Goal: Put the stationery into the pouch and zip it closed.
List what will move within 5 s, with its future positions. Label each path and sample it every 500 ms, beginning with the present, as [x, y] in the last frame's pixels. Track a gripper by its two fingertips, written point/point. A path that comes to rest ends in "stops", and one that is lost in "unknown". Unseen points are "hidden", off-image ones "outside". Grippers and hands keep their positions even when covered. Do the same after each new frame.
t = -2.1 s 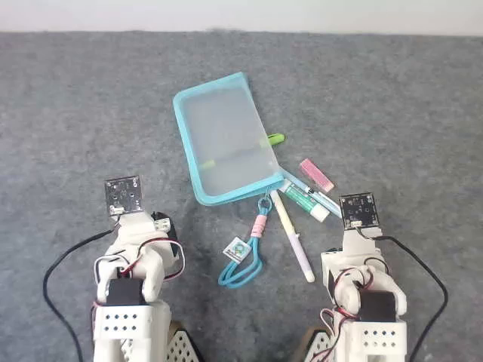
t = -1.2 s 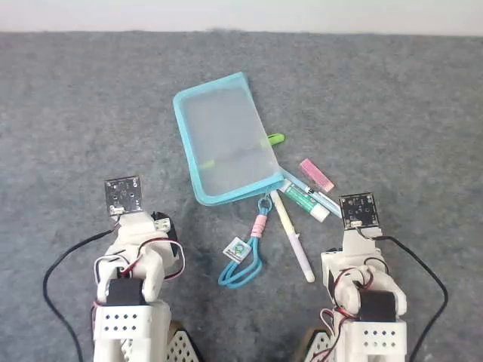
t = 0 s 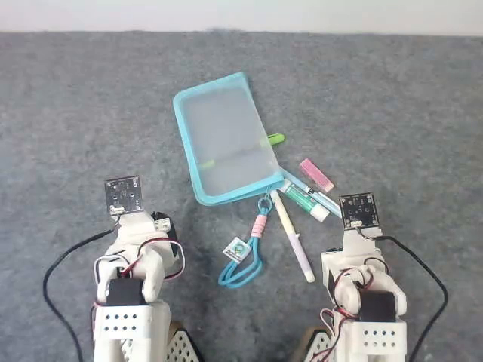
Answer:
left gripper: [143, 214]/[149, 214] [143, 214]/[149, 214] [143, 214]/[149, 214] [143, 214]/[149, 214] [143, 214]/[149, 214] [143, 214]/[149, 214] [143, 214]/[149, 214] [143, 214]/[149, 214] [143, 214]/[149, 214] [150, 214]/[156, 214] [164, 214]/[170, 214]
right gripper: [345, 241]/[351, 241] [345, 241]/[351, 241] [345, 241]/[351, 241] [345, 241]/[351, 241] [345, 241]/[351, 241] [345, 241]/[351, 241] [345, 241]/[351, 241] [345, 241]/[351, 241] [345, 241]/[351, 241] [341, 241]/[347, 241] [334, 241]/[340, 240]

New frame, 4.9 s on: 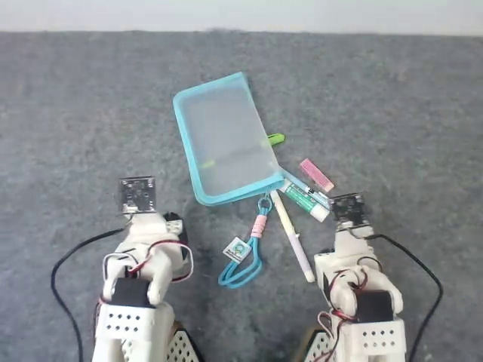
translucent zip pouch with blue trim: [226, 140] [226, 140] [226, 140] [226, 140] [226, 140] [224, 142] [222, 145] [221, 148] [227, 156] [232, 164] [231, 156]
left gripper: [158, 213]/[165, 213] [186, 215]/[192, 216] [179, 179]/[185, 177] [91, 174]/[96, 173] [91, 174]/[96, 173] [106, 181]/[111, 180] [120, 188]/[125, 187] [135, 191]/[141, 191] [153, 179]/[160, 179] [171, 167]/[180, 167] [192, 176]/[202, 178]
right gripper: [337, 241]/[343, 241] [324, 239]/[329, 236] [298, 216]/[306, 210] [253, 222]/[269, 211] [253, 227]/[269, 219] [262, 221]/[274, 214] [271, 215]/[280, 210] [279, 211]/[285, 208] [283, 216]/[288, 212] [286, 220]/[291, 216] [267, 206]/[272, 202]

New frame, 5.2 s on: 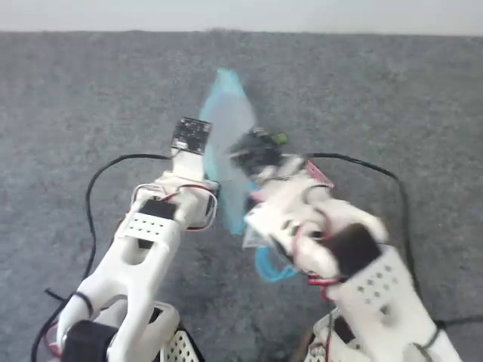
translucent zip pouch with blue trim: [231, 152] [217, 158] [204, 164] [190, 170] [191, 167] [191, 165] [189, 159] [185, 151] [180, 143] [180, 137] [180, 135]
green and black marker: [244, 152] [243, 149] [243, 145] stops
left gripper: [201, 179]/[211, 183] [188, 183]/[210, 189] [176, 187]/[210, 195] [163, 190]/[209, 201] [169, 192]/[221, 206] [176, 193]/[233, 211] [175, 191]/[234, 207] [169, 186]/[227, 197] [164, 181]/[220, 188] [158, 177]/[214, 182] [149, 176]/[207, 179]
right gripper: [259, 201]/[264, 197] [259, 203]/[264, 199] [259, 206]/[265, 202] [260, 209]/[265, 204] [259, 206]/[264, 202] [258, 204]/[264, 199] [258, 204]/[263, 199] [257, 205]/[262, 201] stops

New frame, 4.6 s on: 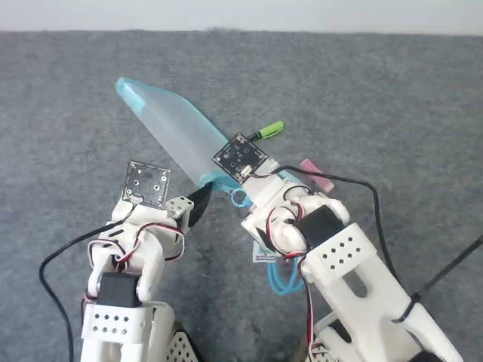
translucent zip pouch with blue trim: [179, 137] [180, 134] [261, 140] [285, 148] [273, 155] [268, 157] [265, 168] [273, 183] [289, 205] [282, 200] [251, 176]
pink eraser: [317, 175] [317, 175] hidden hidden hidden [317, 175] [317, 175] [317, 175] [317, 175] [310, 171] [293, 162]
left gripper: [157, 176]/[214, 181] [147, 176]/[205, 179] [128, 174]/[189, 174] [137, 175]/[200, 182] [160, 177]/[224, 196] [165, 177]/[224, 197] [171, 175]/[226, 196] [173, 176]/[225, 197] [182, 179]/[221, 198] [190, 183]/[215, 195] [185, 181]/[198, 188]
right gripper: [256, 212]/[261, 207] [256, 207]/[261, 202] [268, 205]/[273, 201] [266, 201]/[271, 196] [256, 196]/[261, 191] [248, 197]/[253, 193] [239, 211]/[244, 206] [230, 233]/[233, 227] [227, 236]/[230, 230] [226, 237]/[229, 231] [229, 235]/[232, 229]

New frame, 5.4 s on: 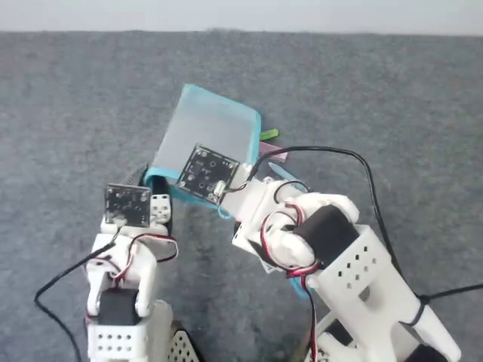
translucent zip pouch with blue trim: [207, 148] [200, 152] [193, 156] [191, 158] [185, 157] [178, 156] stops
light blue pen: [304, 189] hidden hidden hidden hidden [304, 189] [304, 188] [304, 187] [314, 184] [339, 182] [350, 181]
left gripper: [147, 164]/[156, 173] [142, 169]/[150, 177] [136, 174]/[143, 180] [134, 176]/[140, 182] [130, 175]/[137, 181] [123, 175]/[130, 181] stops
right gripper: [241, 222]/[244, 216] [251, 213]/[256, 208] [262, 204]/[267, 199] [267, 201]/[274, 193] [281, 205]/[295, 192] [312, 213]/[330, 197] [324, 212]/[340, 199] [318, 206]/[332, 195] [322, 199]/[333, 192] [340, 193]/[349, 188] [348, 190]/[359, 186]

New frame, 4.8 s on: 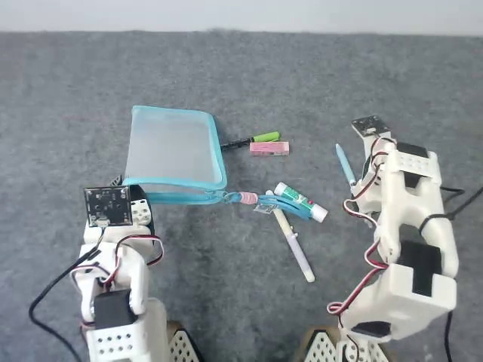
translucent zip pouch with blue trim: [175, 155] [175, 155] [175, 155] [175, 155] [175, 155] [177, 155] [188, 153] [205, 155] [203, 157] [200, 160] [198, 161]
light blue pen: [352, 182] [346, 181] [349, 183] [341, 168] [270, 194] [244, 227] [240, 214] [235, 186] [224, 186] [213, 187] [204, 187]
left gripper: [121, 175]/[128, 181] [121, 175]/[128, 181] [121, 175]/[128, 181] [121, 175]/[128, 181] [121, 175]/[128, 181] [125, 174]/[132, 180] [145, 174]/[151, 181] [172, 180]/[178, 187] [162, 181]/[168, 188] [152, 182]/[158, 188] [143, 183]/[149, 189]
right gripper: [351, 191]/[360, 187] [343, 189]/[358, 185] [347, 189]/[354, 186] [343, 180]/[349, 178] [285, 210]/[290, 204] [262, 242]/[266, 236] [252, 226]/[257, 220] [251, 196]/[257, 191] [259, 191]/[270, 182] [267, 185]/[283, 173] [273, 181]/[294, 166]

